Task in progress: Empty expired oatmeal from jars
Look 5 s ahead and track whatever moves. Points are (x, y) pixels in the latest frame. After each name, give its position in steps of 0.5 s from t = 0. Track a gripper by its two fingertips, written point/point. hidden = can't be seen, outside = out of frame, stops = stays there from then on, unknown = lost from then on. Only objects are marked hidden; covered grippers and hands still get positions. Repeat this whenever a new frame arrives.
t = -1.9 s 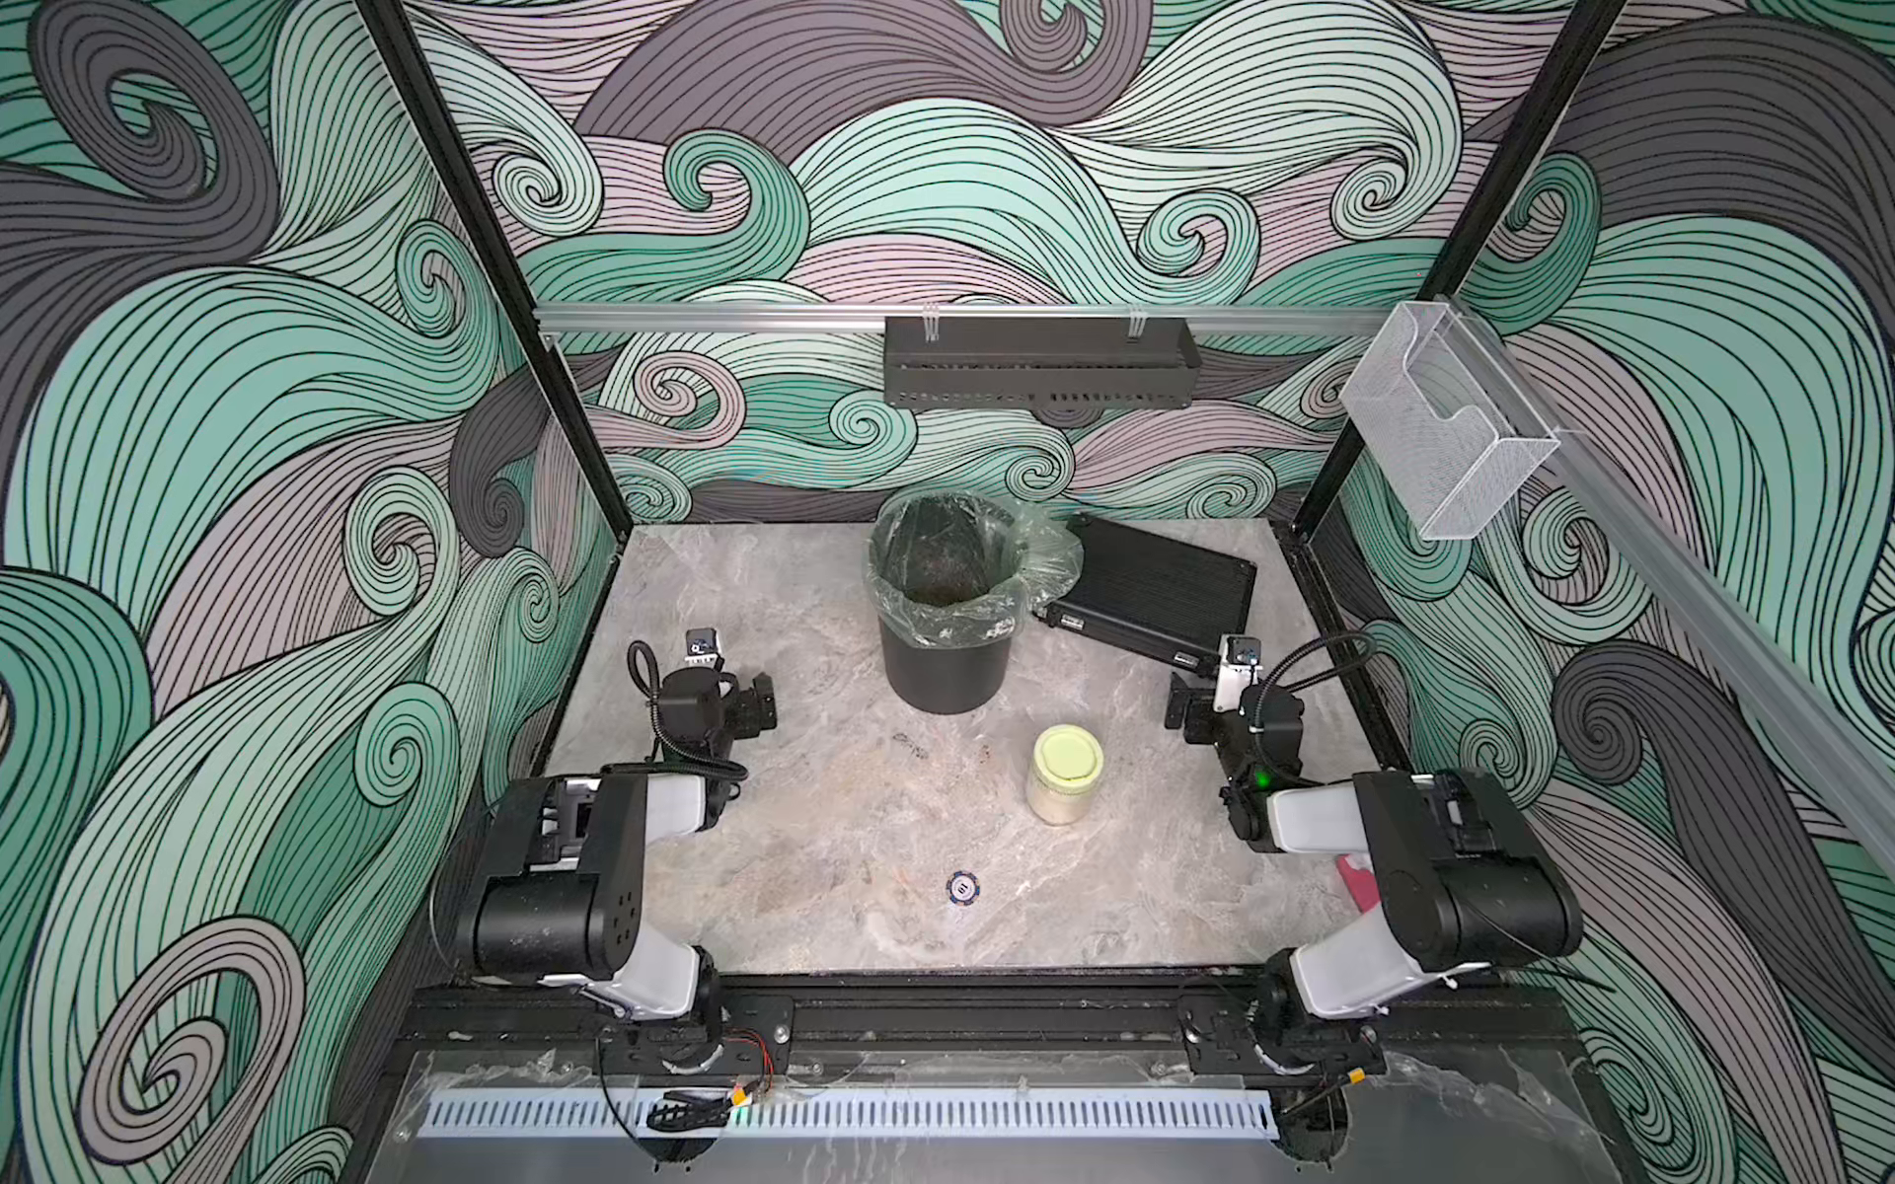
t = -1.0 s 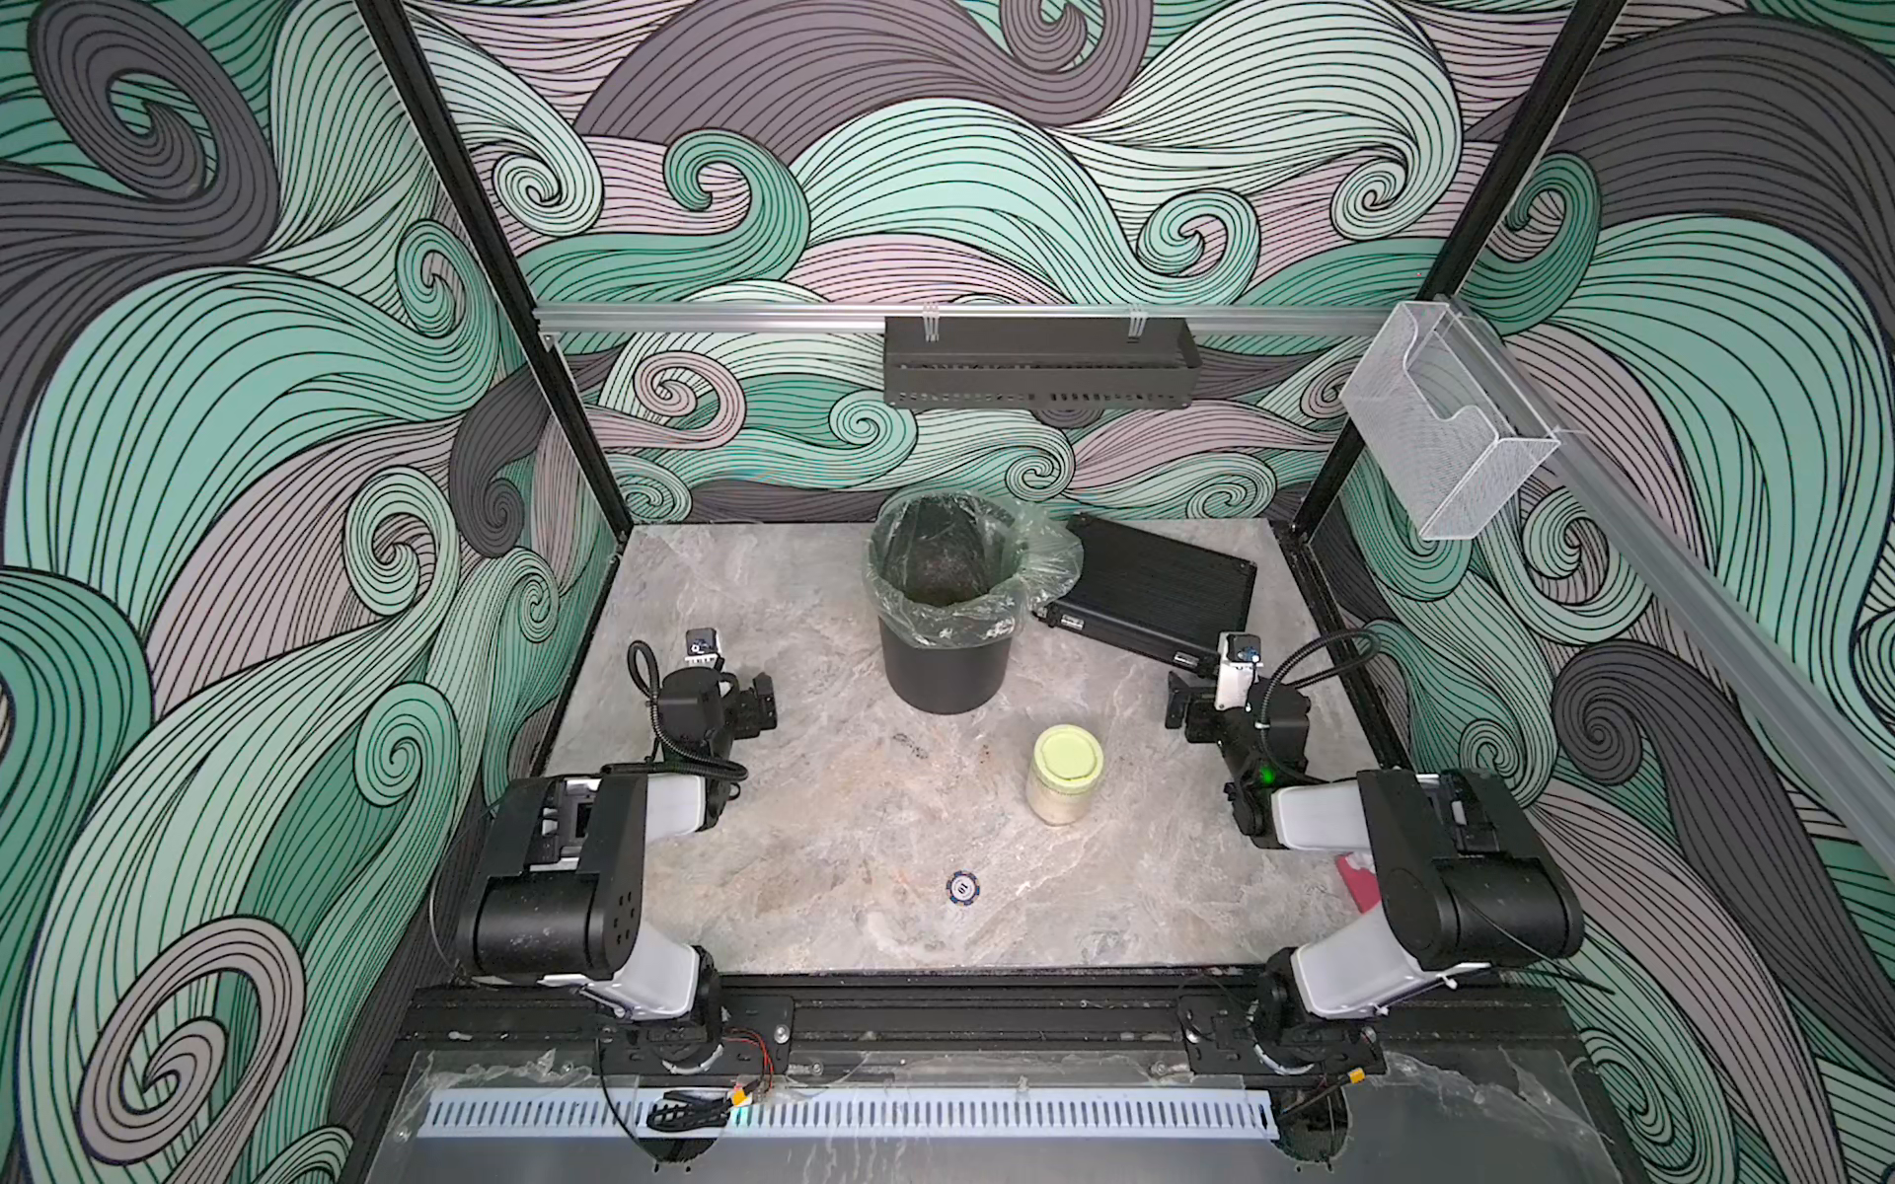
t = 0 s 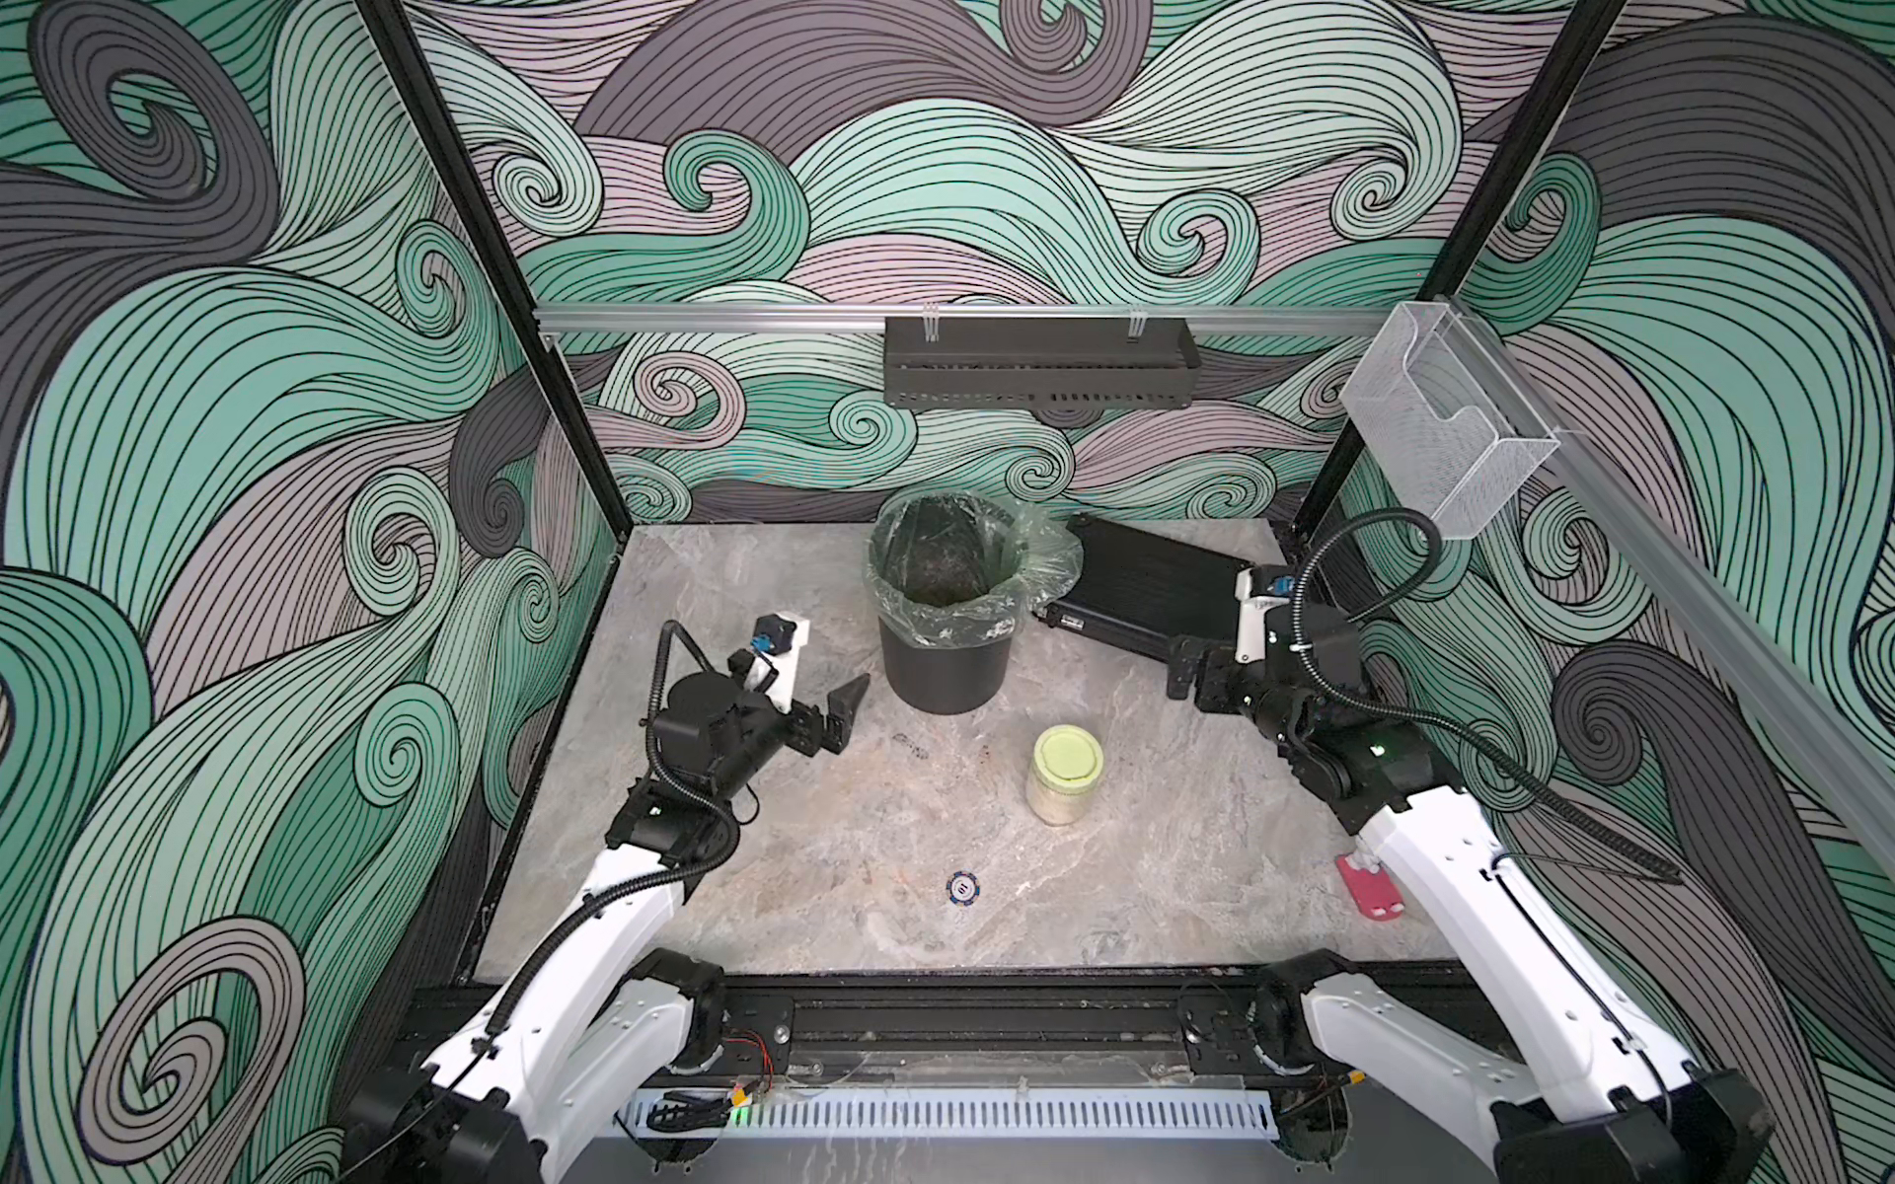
clear jar of oatmeal: (1063, 778) (1063, 778) (1063, 778) (1063, 778) (1063, 778) (1054, 769) (1028, 750) (1012, 741) (1005, 743) (996, 746) (979, 736)
light green jar lid: (1066, 758) (1066, 758) (1066, 758) (1066, 758) (1066, 758) (1068, 746) (1050, 726) (1036, 720) (1030, 721) (1023, 725) (1010, 722)
robot's left gripper: (797, 648)/(867, 679) (901, 741)/(950, 803) (927, 753)/(972, 819) (929, 753)/(974, 818) (933, 753)/(978, 818) (970, 729)/(1009, 800) (998, 722)/(1031, 795) (1005, 715)/(1036, 783) (1003, 721)/(1030, 783) (985, 728)/(1013, 789) (966, 706)/(993, 773)
robot's right gripper: (1167, 645)/(1249, 651) (1073, 769)/(1148, 746) (1044, 781)/(1118, 755) (1034, 778)/(1100, 754) (1042, 778)/(1098, 757) (1042, 758)/(1099, 747) (1021, 739)/(1074, 733) (1009, 731)/(1057, 731) (1005, 731)/(1052, 733) (1012, 720)/(1070, 715) (1061, 672)/(1121, 704)

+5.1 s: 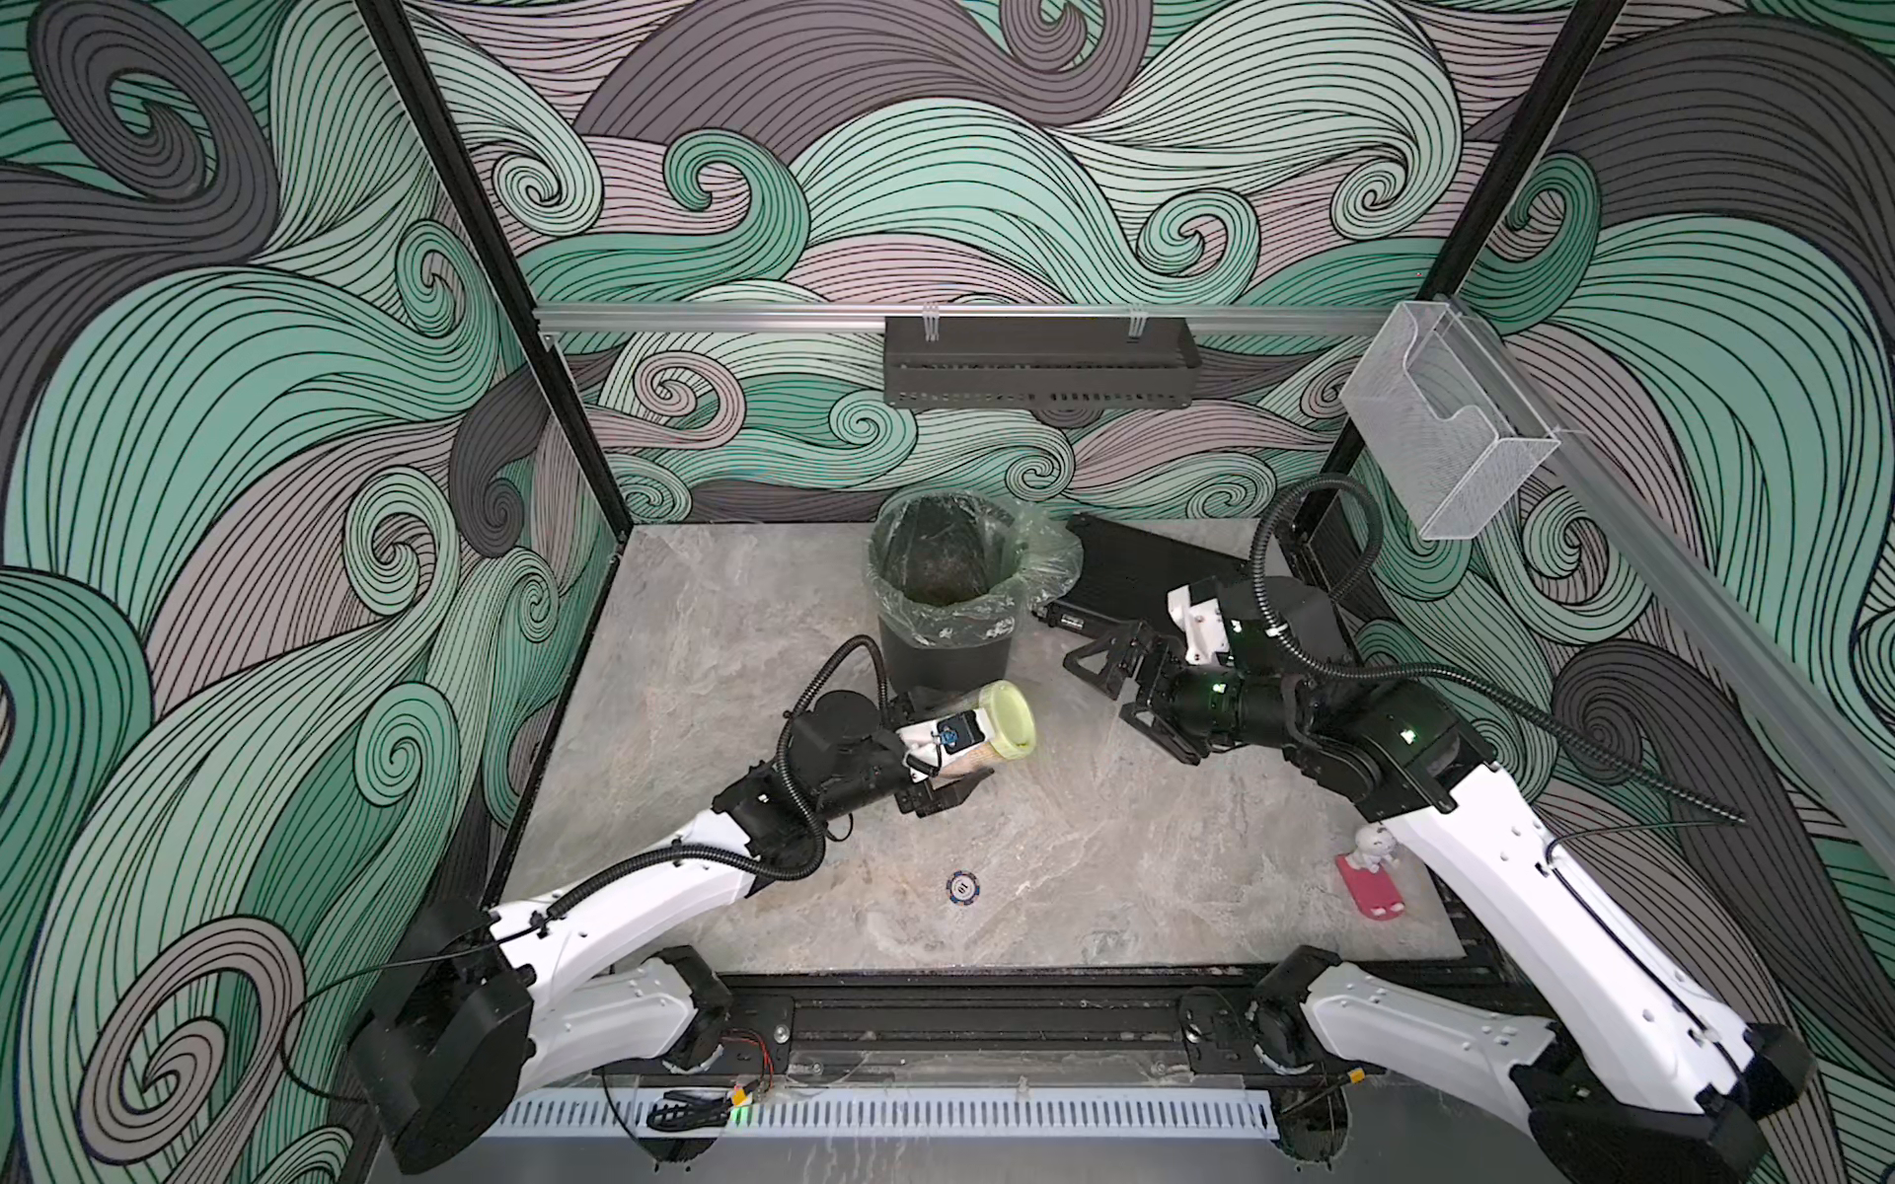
clear jar of oatmeal: (974, 731) (974, 706) (974, 702) (974, 702) (969, 706) (963, 717) (956, 716) (956, 725) (953, 710) (951, 687) (953, 657)
light green jar lid: (1007, 719) (1012, 707) (1010, 704) (1010, 704) (1004, 703) (996, 699) (989, 693) (986, 702) (983, 687) (980, 669) (992, 660)
robot's left gripper: (961, 699)/(988, 767) (960, 670)/(986, 734) (959, 668)/(985, 733) (957, 667)/(984, 731) (954, 669)/(981, 734) (946, 670)/(977, 739) (939, 679)/(971, 747) (946, 688)/(974, 758) (941, 675)/(972, 744) (934, 651)/(967, 720) (940, 625)/(969, 692)
robot's right gripper: (1066, 661)/(1120, 711) (1052, 658)/(1077, 748) (1007, 654)/(1031, 744) (997, 658)/(1020, 742) (994, 671)/(1018, 739) (977, 676)/(1021, 714) (967, 698)/(1006, 692) (985, 734)/(1003, 679) (1006, 742)/(1023, 663) (1066, 692)/(1125, 632) (1077, 621)/(1124, 697)

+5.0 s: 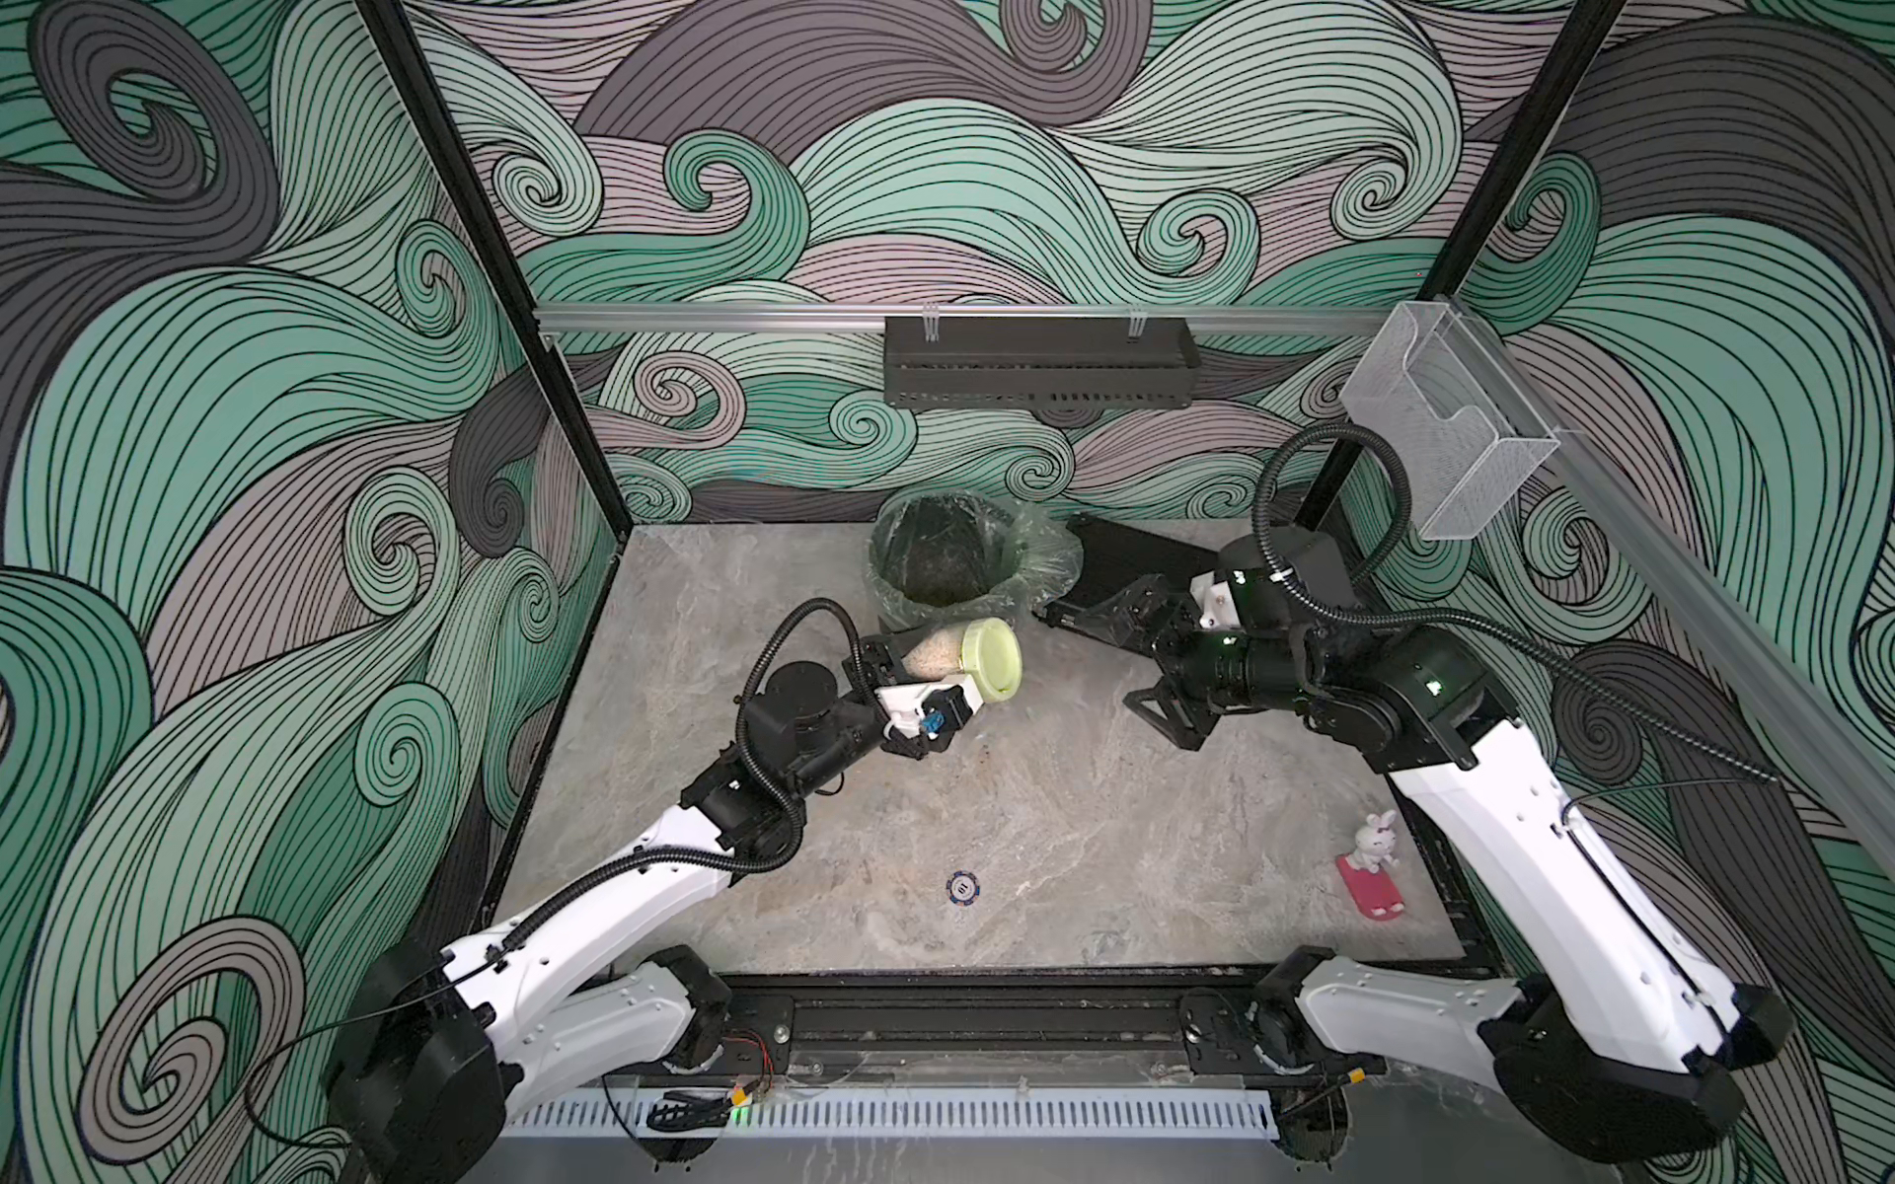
clear jar of oatmeal: (953, 657) (957, 659) (959, 660) (959, 661) (959, 666) (965, 690) (965, 702) (968, 704) (965, 696) (962, 687) (960, 647)
robot's left gripper: (940, 625)/(969, 692) (948, 624)/(976, 689) (950, 625)/(978, 691) (950, 627)/(977, 693) (951, 629)/(979, 700) (954, 643)/(980, 716) (953, 658)/(977, 732) (955, 660)/(978, 734) (953, 652)/(979, 726) (949, 646)/(976, 718) (947, 609)/(976, 678)
robot's right gripper: (1077, 621)/(1124, 697) (1016, 624)/(1039, 721) (1008, 612)/(1025, 710) (994, 626)/(1011, 701) (983, 633)/(1020, 691) (976, 671)/(1024, 674) (985, 717)/(1009, 662) (1000, 730)/(1000, 655) (1008, 740)/(1006, 644) (1045, 700)/(1063, 607) (1088, 621)/(1167, 620)

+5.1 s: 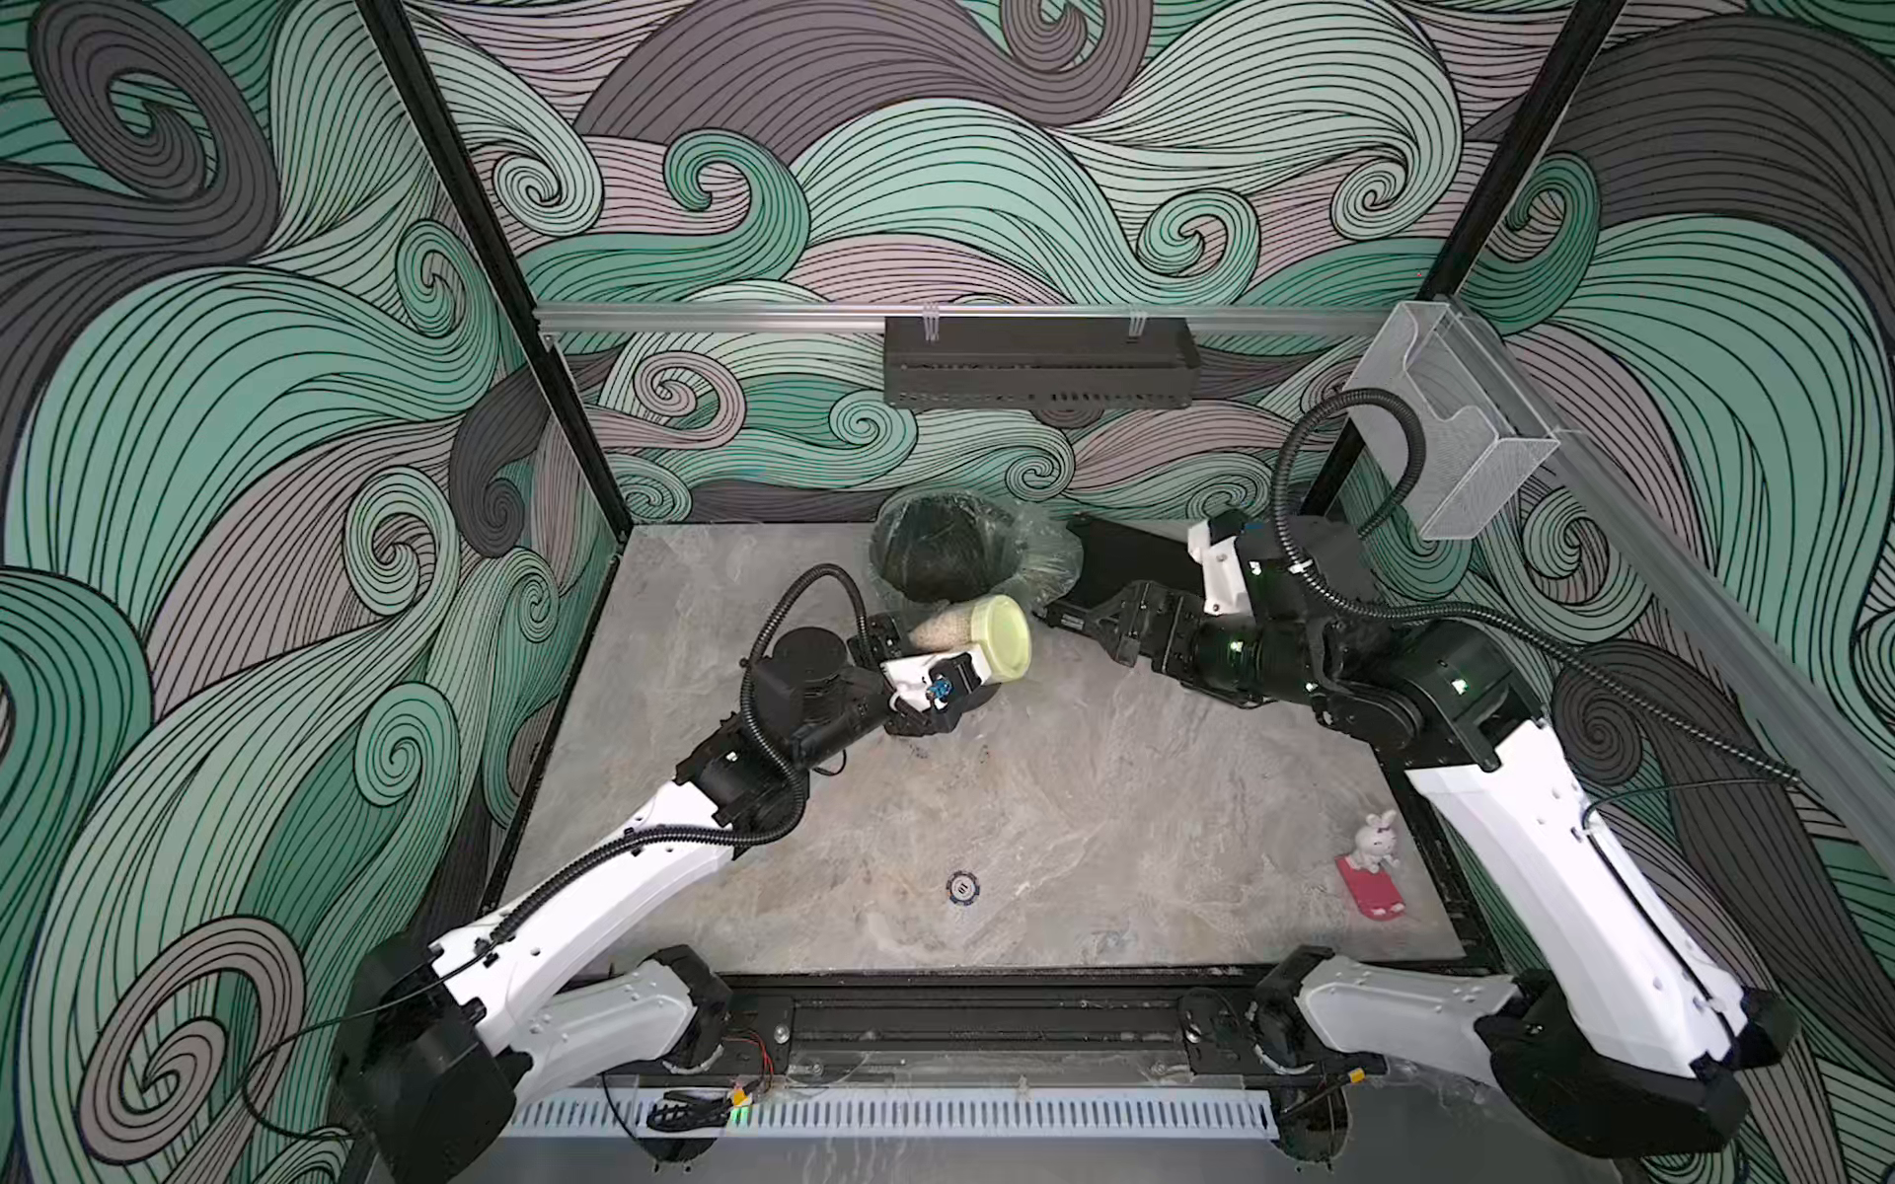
light green jar lid: (1001, 636) (1004, 625) (1004, 625) (1004, 628) (1004, 628) (1004, 628) (999, 624) (993, 617) (998, 599) (1049, 617) (1111, 670)
robot's left gripper: (947, 606)/(976, 676) (947, 592)/(979, 661) (948, 591)/(979, 660) (948, 594)/(979, 663) (948, 595)/(978, 663) (947, 593)/(979, 664) (944, 603)/(976, 675) (934, 604)/(968, 674) (935, 588)/(974, 656) (922, 580)/(964, 646) (919, 575)/(962, 640)
robot's right gripper: (1087, 621)/(1159, 651) (1055, 603)/(1076, 704) (1034, 583)/(1038, 685) (1008, 571)/(1014, 672) (992, 591)/(1003, 671) (978, 594)/(1015, 658) (968, 623)/(1021, 634) (959, 633)/(1003, 614) (967, 614)/(1009, 589) (1023, 613)/(1069, 587) (1096, 709)/(1154, 686)

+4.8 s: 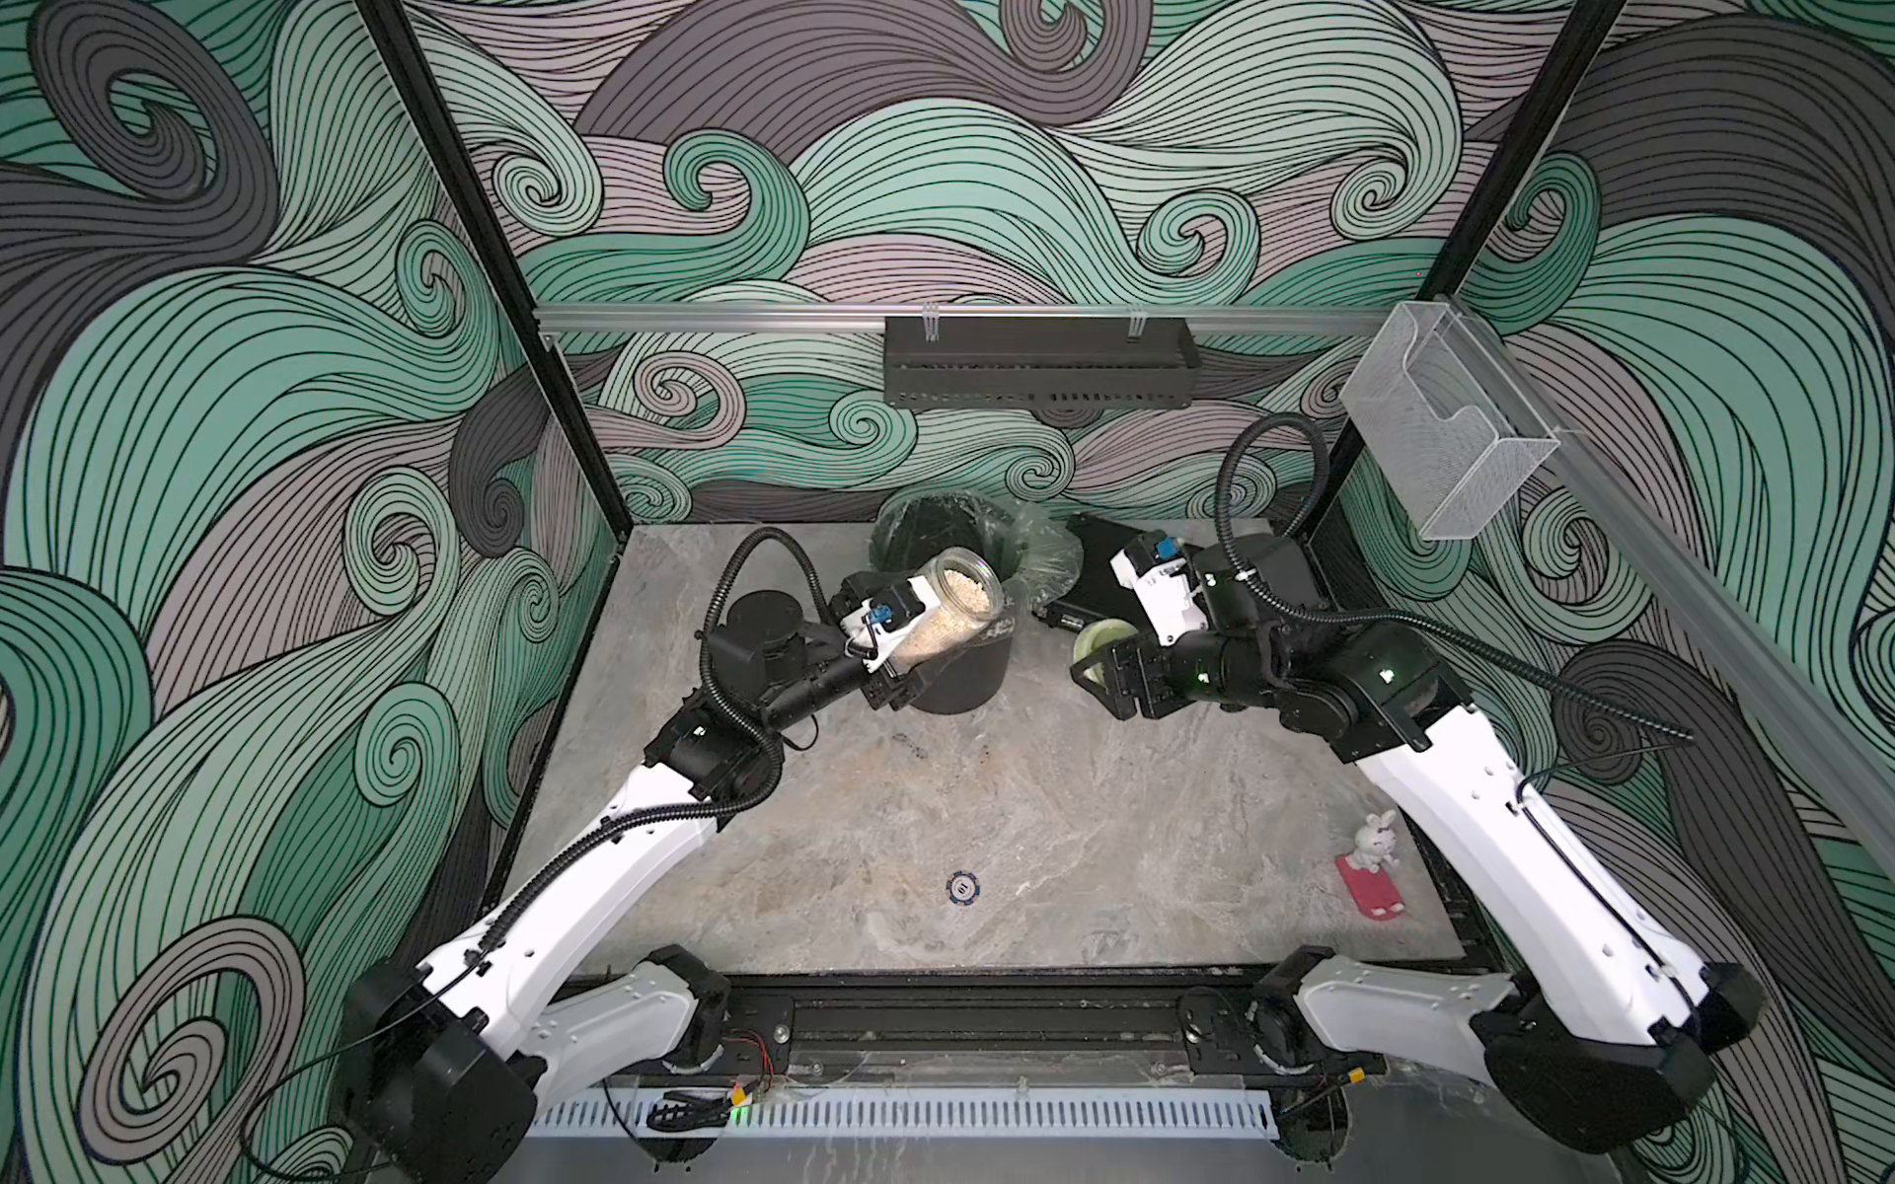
clear jar of oatmeal: (942, 607) (940, 605) (939, 604) (939, 604) (936, 608) (930, 616) (918, 583) (907, 554) (900, 545) stops
light green jar lid: (1104, 654) (1120, 695) (1136, 735) (1146, 770) (1147, 785) stops
robot's left gripper: (919, 578)/(961, 643) (914, 571)/(958, 637) (911, 575)/(956, 640) (911, 575)/(955, 641) (909, 581)/(952, 646) (904, 585)/(948, 650) (886, 558)/(938, 612) (882, 550)/(935, 588) (881, 533)/(932, 568) stops
robot's right gripper: (1078, 671)/(1134, 649) (1113, 748)/(1170, 724) (1106, 749)/(1163, 738) (1116, 771)/(1176, 775) (1116, 784)/(1174, 790) (1110, 781)/(1185, 788) (1116, 661)/(1200, 671) (969, 557)/(1039, 559) (905, 516)/(970, 525) (897, 505)/(959, 519) (886, 514)/(942, 527)

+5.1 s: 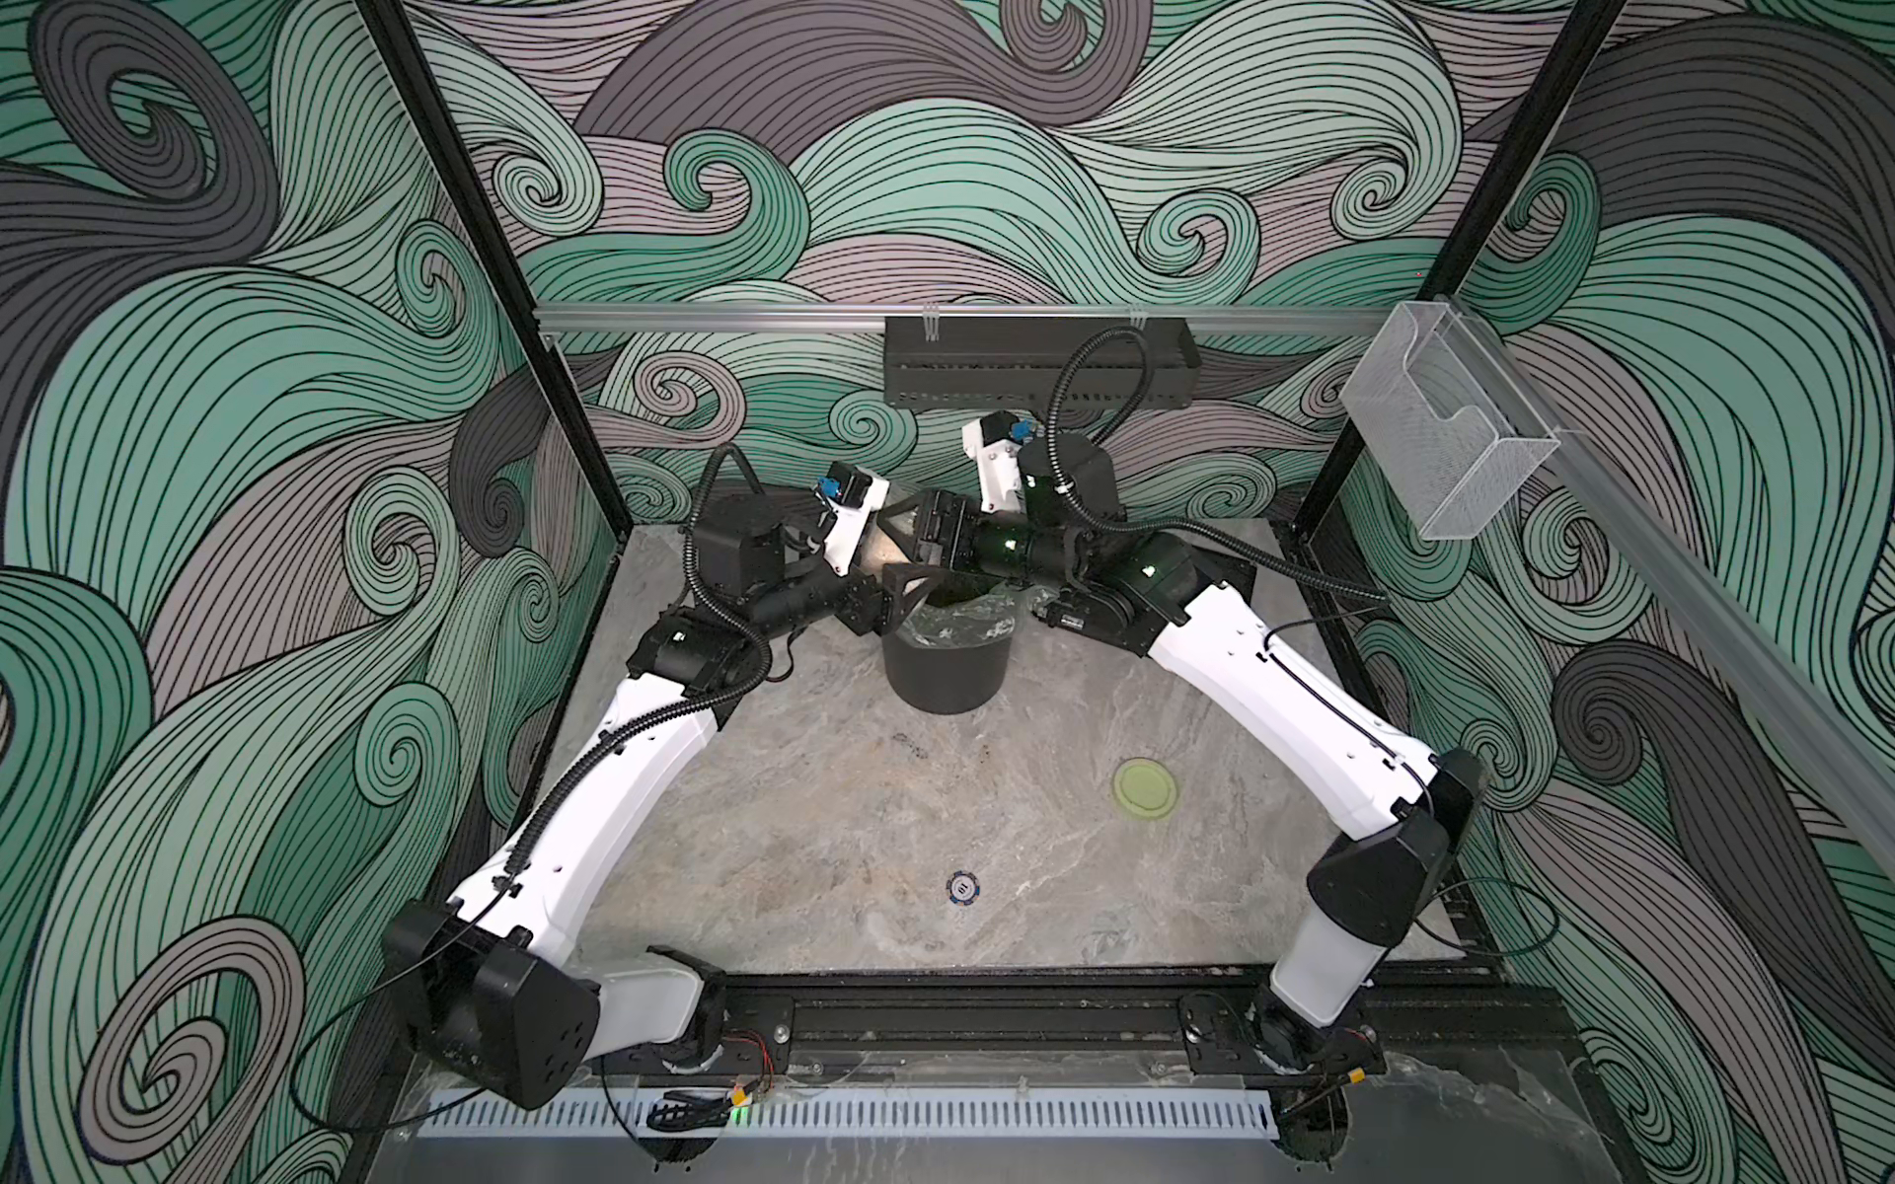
robot's left gripper: (887, 535)/(936, 570) (885, 536)/(934, 570) (870, 522)/(930, 570) (857, 523)/(917, 581) (847, 516)/(910, 581) (842, 513)/(906, 574) (852, 514)/(909, 572) (855, 517)/(903, 568) (853, 523)/(902, 570) stops
robot's right gripper: (883, 516)/(937, 529) (880, 518)/(929, 529) (888, 526)/(936, 542) (894, 518)/(940, 542) (901, 497)/(939, 532) (902, 489)/(935, 530) (898, 483)/(927, 527) (891, 476)/(917, 522) (891, 486)/(916, 532) (896, 495)/(923, 546) (911, 508)/(941, 561)

